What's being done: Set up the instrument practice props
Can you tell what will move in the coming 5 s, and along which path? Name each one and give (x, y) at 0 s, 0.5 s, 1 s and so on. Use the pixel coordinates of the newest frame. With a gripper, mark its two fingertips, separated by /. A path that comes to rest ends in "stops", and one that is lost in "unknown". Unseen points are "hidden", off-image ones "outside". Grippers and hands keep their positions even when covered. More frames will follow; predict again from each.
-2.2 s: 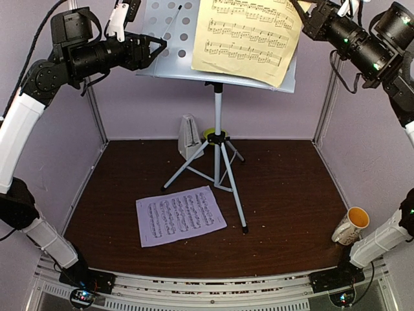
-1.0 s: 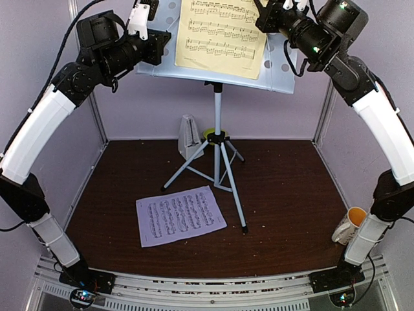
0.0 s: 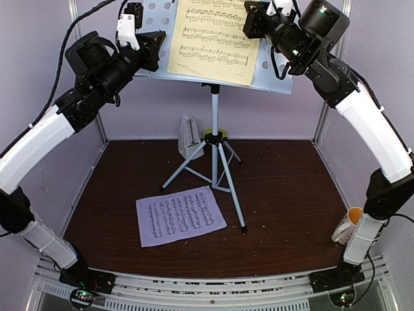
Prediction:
yellow sheet music: (216, 36) (211, 35) (200, 33) (188, 35) (180, 35) (177, 36) stops
robot's left gripper: (164, 34)/(164, 34) (167, 33)/(167, 33) (167, 33)/(168, 33) (167, 34)/(167, 34) (167, 34)/(168, 34) (164, 31)/(171, 33) (141, 25)/(165, 31) (104, 70)/(128, 71) (137, 162)/(156, 166) (153, 197)/(170, 202) (153, 210)/(171, 211)
robot's right gripper: (247, 4)/(247, 4) (237, 1)/(237, 1) outside (211, 3)/(212, 3) (205, 1)/(206, 1) (198, 2)/(210, 1) (187, 5)/(220, 2) (235, 3)/(266, 3) (246, 114)/(268, 100) (246, 187)/(266, 173) (236, 206)/(254, 194)

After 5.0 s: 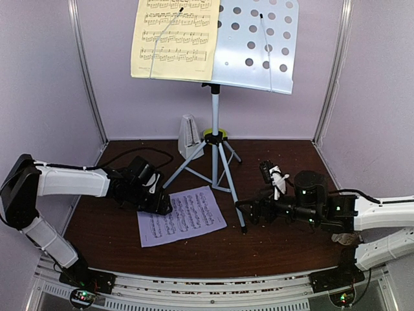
purple sheet music: (180, 216) (180, 216) (180, 216) (180, 216) (180, 217) (179, 228) (177, 237) (175, 238) (180, 235) (189, 229) (188, 230)
robot's left gripper: (153, 208)/(172, 210) (169, 229)/(189, 227) (148, 195)/(168, 191) (162, 192)/(179, 195) (196, 207)/(209, 214) (196, 226)/(206, 238) (179, 249)/(185, 264) (146, 240)/(164, 242) (133, 237)/(147, 228) (148, 219)/(163, 211) (139, 221)/(153, 214)
robot's right gripper: (236, 205)/(255, 193) (233, 215)/(250, 203) (224, 223)/(242, 209) (222, 225)/(239, 211) (229, 215)/(245, 201) (238, 210)/(256, 196) (220, 214)/(236, 201) (196, 221)/(210, 209) (197, 232)/(207, 224) (204, 243)/(210, 237) (203, 233)/(209, 227)

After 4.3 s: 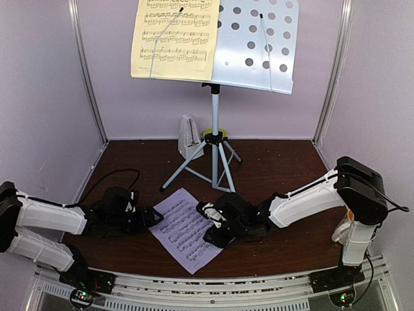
purple sheet music: (189, 229) (188, 230) (188, 230) (188, 230) (188, 228) (189, 226) (189, 224) (187, 229) (176, 228) (179, 231) (183, 217)
robot's left gripper: (147, 225)/(162, 217) (141, 219)/(155, 211) (144, 217)/(157, 209) (143, 210)/(154, 201) (152, 207)/(159, 201) (160, 211)/(165, 207) (155, 211)/(160, 204) (154, 207)/(157, 204) (145, 196)/(145, 196) (158, 196)/(158, 196) (151, 178)/(151, 179)
robot's right gripper: (204, 240)/(210, 234) (203, 245)/(209, 239) (203, 223)/(208, 218) (205, 227)/(210, 223) (205, 227)/(209, 223) (203, 227)/(208, 224) (203, 228)/(208, 224) (206, 230)/(210, 226) (203, 219)/(217, 207) (220, 204)/(234, 186) (227, 208)/(234, 187)

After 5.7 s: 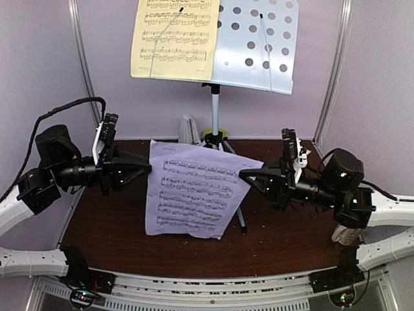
purple sheet music: (196, 190) (208, 170) (228, 175) (243, 186) (237, 181) (232, 158) (227, 136) (222, 107) (227, 70) (223, 51) (211, 40)
robot's left gripper: (151, 161)/(151, 168) (150, 156)/(151, 170) (151, 160)/(152, 174) (158, 163)/(160, 178) (163, 164)/(166, 182) (187, 173)/(188, 192) (195, 175)/(195, 175) (202, 73)/(202, 73) (200, 49)/(200, 49) (195, 38)/(195, 38) (189, 36)/(189, 36)
robot's right gripper: (240, 173)/(240, 173) (255, 156)/(255, 156) (257, 158)/(257, 158) (262, 172)/(262, 171) (272, 168)/(271, 168) (277, 165)/(277, 164) (289, 145)/(289, 145) (291, 80)/(302, 75) (300, 46)/(322, 45) (261, 58)/(274, 53) outside

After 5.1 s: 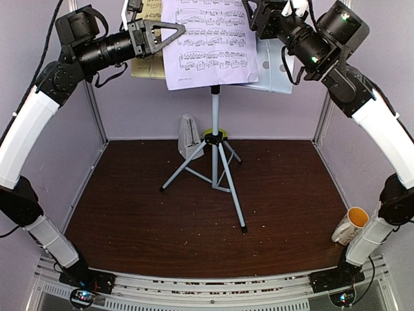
yellow sheet music: (175, 36) (175, 36) (175, 36) (175, 36) (176, 36) (179, 36) (182, 36) (183, 36) stops
purple sheet music: (209, 39) (201, 29) (207, 33) (207, 33) (209, 33) (214, 31) (222, 32) (230, 35) (241, 37) (249, 40) (253, 41)
wire page holder: (160, 41) (160, 41) (160, 41) (160, 41) (161, 41) (167, 42) (173, 45) (177, 48) (180, 51) stops
robot's left gripper: (184, 30)/(184, 30) (182, 30)/(182, 30) (183, 33)/(183, 33) (183, 33)/(183, 33) (183, 34)/(183, 34) (190, 31)/(190, 31) (199, 31)/(199, 31) (208, 35)/(208, 35) (212, 35)/(214, 36) (206, 34)/(220, 38) (168, 20)/(189, 25)
robot's right gripper: outside (254, 13)/(272, 14) (270, 25)/(285, 30) (259, 37)/(264, 38) (265, 37)/(265, 37) (261, 35)/(262, 35) (260, 34)/(261, 34) (259, 35)/(259, 35) (259, 35)/(259, 35) (257, 35)/(259, 35) (252, 36)/(263, 36)

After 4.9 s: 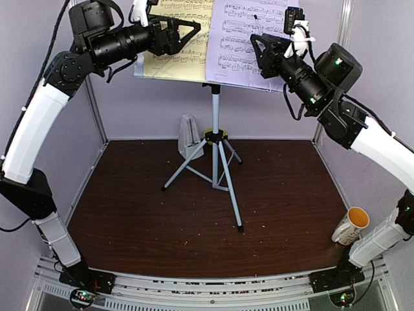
robot's left gripper: (179, 22)/(199, 28) (150, 32)/(172, 40) (160, 50)/(182, 61) (161, 50)/(179, 57) (158, 50)/(172, 54) (154, 51)/(171, 54) (135, 47)/(166, 51) (111, 45)/(136, 44) (129, 47)/(152, 47) (142, 50)/(161, 51) (142, 49)/(153, 50)
robot's right gripper: (252, 37)/(262, 36) (271, 26)/(288, 26) (284, 46)/(307, 49) (281, 55)/(301, 58) (281, 59)/(291, 60) (284, 58)/(292, 59) (285, 51)/(306, 54) (303, 72)/(324, 74) (290, 109)/(310, 108) (289, 112)/(309, 111) (286, 114)/(306, 112)

